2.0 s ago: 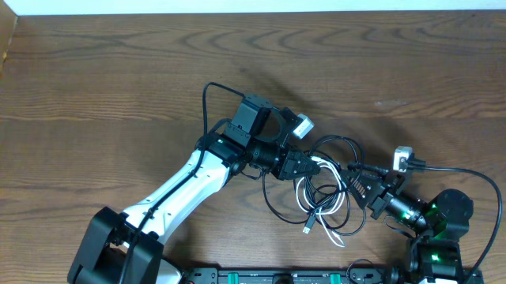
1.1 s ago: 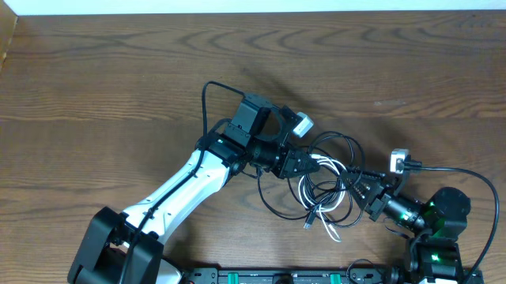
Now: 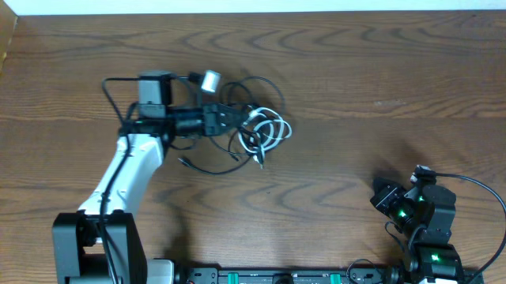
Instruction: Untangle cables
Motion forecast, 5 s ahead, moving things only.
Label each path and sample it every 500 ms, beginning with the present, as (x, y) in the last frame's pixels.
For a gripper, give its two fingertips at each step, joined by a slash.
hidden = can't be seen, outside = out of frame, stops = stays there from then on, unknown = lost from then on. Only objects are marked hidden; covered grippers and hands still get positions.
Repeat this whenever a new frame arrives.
black cable: (239, 128) (259, 138) (285, 146) (309, 152) (318, 152) (325, 142) (314, 126) (281, 109) (272, 111) (269, 111) (297, 131)
white cable: (264, 132) (279, 141) (305, 145) (328, 149) (340, 153) (346, 151) (342, 145) (323, 138) (316, 141) (299, 142) (295, 165)
robot's left gripper: (247, 116)/(247, 116) (258, 120)/(259, 120) (281, 115)/(282, 114) (308, 117)/(308, 116) (317, 124)/(317, 122) (330, 134)/(330, 133) (292, 94)/(291, 94) (252, 91)/(252, 91) (244, 95)/(244, 95) (262, 99)/(262, 100) (290, 122)/(290, 123)
robot's right gripper: (376, 179)/(376, 179) (346, 184)/(353, 187) (337, 189)/(344, 192) (339, 186)/(344, 193) (347, 173)/(349, 183) (358, 168)/(359, 172) (385, 164)/(385, 164) (397, 167)/(397, 167) (392, 169)/(395, 173) (362, 162)/(365, 163) (356, 162)/(367, 171)

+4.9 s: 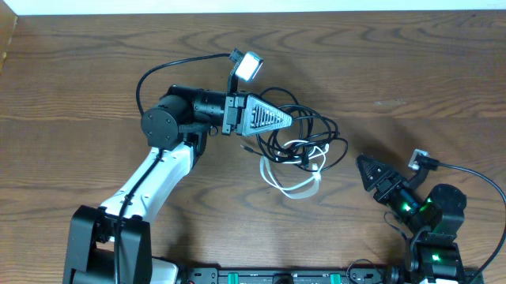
black cable: (298, 132) (295, 129) (305, 124) (325, 122) (333, 124) (338, 128) (341, 131) (334, 129) (308, 118) (281, 112) (283, 120)
white cable: (295, 167) (297, 160) (308, 155) (324, 154) (334, 154) (338, 156) (341, 157) (338, 155) (323, 145) (301, 135) (298, 140)
robot's left gripper: (290, 122)/(290, 122) (290, 124)/(290, 125) (296, 104)/(296, 105) (328, 94)/(328, 94) (343, 98)/(343, 98) (348, 103)/(348, 102) (364, 116)/(365, 115) (368, 119)/(369, 119) (342, 98)/(343, 97) (269, 79)/(269, 78) (297, 94)/(298, 94)
robot's right gripper: (358, 158)/(368, 166) (348, 168)/(360, 176) (339, 176)/(344, 175) (337, 174)/(336, 180) (334, 166)/(334, 174) (345, 158)/(343, 166) (342, 160)/(341, 163) (340, 160)/(340, 160) (331, 174)/(331, 174) (335, 204)/(335, 204) (335, 169)/(340, 173)

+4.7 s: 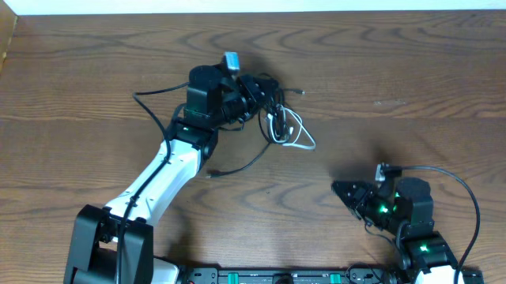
black cable: (269, 112) (295, 127) (317, 139) (324, 137) (331, 135) (326, 133) (319, 131) (315, 130) (326, 135) (336, 140) (335, 142)
white cable: (288, 129) (306, 149) (321, 164) (324, 162) (326, 160) (324, 159) (322, 159) (320, 160) (323, 165) (326, 171) (326, 174)
robot's left gripper: (279, 85)/(280, 85) (307, 107)/(307, 107) (331, 132)/(331, 132) (340, 130)/(340, 130) (341, 125)/(342, 125) (327, 110)/(327, 110) (319, 108)/(319, 108) (324, 124)/(324, 124) (343, 147)/(344, 147) (356, 160)/(356, 161) (357, 155)/(357, 156)
robot's right gripper: (333, 183)/(336, 187) (336, 161)/(344, 164) (337, 158)/(352, 158) (352, 163)/(352, 163) (338, 167)/(342, 168) (323, 175)/(332, 175) (321, 177)/(323, 170) (333, 154)/(334, 155) (335, 153)/(334, 155) (333, 151)/(333, 155) (330, 164)/(330, 164)

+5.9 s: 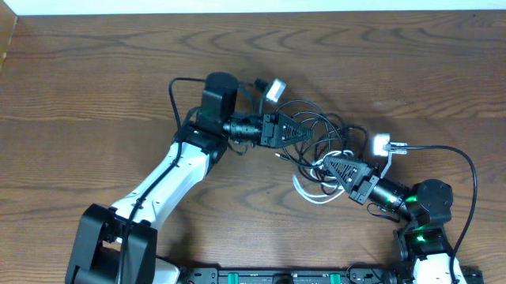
black cable: (321, 143) (323, 148) (325, 148) (304, 143) (305, 145) (316, 154) (319, 158) stops
white cable: (323, 177) (323, 179) (320, 174) (306, 161) (308, 162) (315, 173) stops
robot's left gripper: (304, 135)/(311, 136) (305, 152)/(315, 157) (315, 170)/(316, 170) (287, 148)/(288, 148) (294, 154)/(295, 154) (308, 168)/(309, 169) stops
robot's right gripper: (325, 160)/(325, 160) (327, 157)/(327, 157) (328, 157)/(328, 157) (325, 172)/(325, 172) (327, 165)/(329, 167) (329, 159)/(330, 162) (323, 164)/(324, 166) (318, 160)/(319, 165) (317, 158)/(318, 164) (317, 158)/(317, 162) (319, 156)/(319, 156)

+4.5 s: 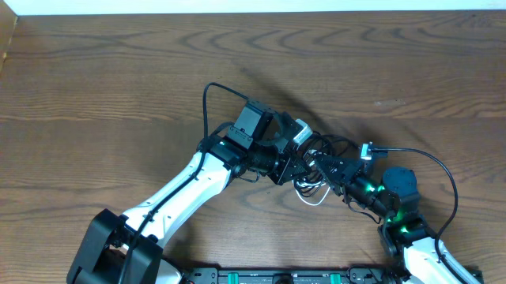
black cable: (319, 158) (319, 158) (320, 153) (319, 152) (310, 147) (307, 146) (312, 149) (317, 152) (319, 154) (318, 149) (309, 129)
white cable: (313, 176) (314, 174) (315, 168) (312, 166) (306, 161) (304, 162) (306, 166) (308, 171) (310, 172) (315, 167) (321, 150)
robot's left gripper: (311, 171)/(312, 172) (311, 171)/(312, 172) (308, 167)/(312, 171) (305, 160)/(306, 161) (279, 145)/(280, 146) (292, 146)/(293, 146) (304, 157)/(306, 157) (304, 157)/(306, 157) (304, 157)/(306, 157) (305, 159)/(306, 159) (269, 145)/(270, 145)
robot's right gripper: (317, 158)/(317, 162) (319, 156)/(319, 156) (325, 151)/(325, 151) (326, 158)/(326, 158) (340, 145)/(340, 145) (328, 154)/(331, 155) (311, 160)/(314, 162) (315, 152)/(319, 157) (318, 144)/(320, 149) (312, 140)/(312, 140) (348, 124)/(348, 124)

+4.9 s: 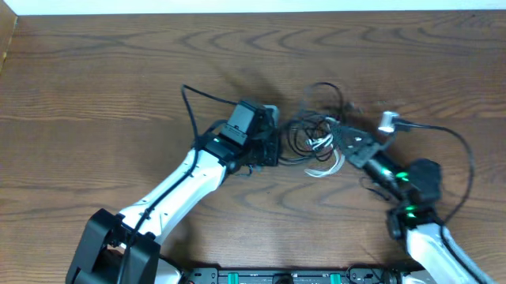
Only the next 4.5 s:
black cable: (314, 129) (288, 129) (279, 129) (279, 128) (278, 128) (278, 128) (278, 129) (278, 129) (280, 128) (282, 128)
white cable: (325, 150) (303, 148) (295, 148) stops
robot's left gripper: (278, 150)/(279, 150) (245, 140)/(246, 140) (253, 136)/(255, 135) (253, 136)/(255, 135) (244, 150)/(271, 140) (247, 156)/(263, 141) (248, 154)/(270, 129) (228, 154)/(256, 133) (229, 144)/(258, 126) (241, 142)/(264, 131)
robot's right gripper: (335, 125)/(335, 125) (383, 128)/(383, 128) (347, 158)/(349, 162) (311, 170)/(328, 179) (313, 166)/(334, 178) (314, 166)/(335, 178) (314, 165)/(336, 178) (315, 168)/(337, 182) (316, 169)/(338, 183) (317, 172)/(339, 187)

